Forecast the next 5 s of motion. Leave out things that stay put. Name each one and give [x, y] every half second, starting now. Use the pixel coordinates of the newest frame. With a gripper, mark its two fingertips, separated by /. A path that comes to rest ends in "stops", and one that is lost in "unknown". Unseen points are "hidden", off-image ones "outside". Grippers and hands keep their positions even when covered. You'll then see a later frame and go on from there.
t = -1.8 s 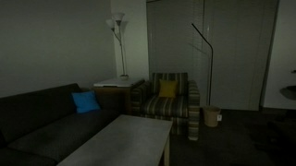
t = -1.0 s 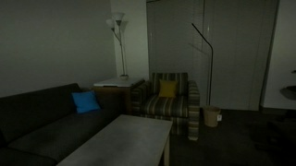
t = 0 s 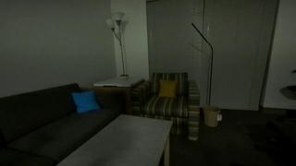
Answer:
robot gripper: outside outside outside outside outside [6, 148]/[0, 148] [14, 144]/[2, 147] [31, 153]/[12, 156] outside outside outside

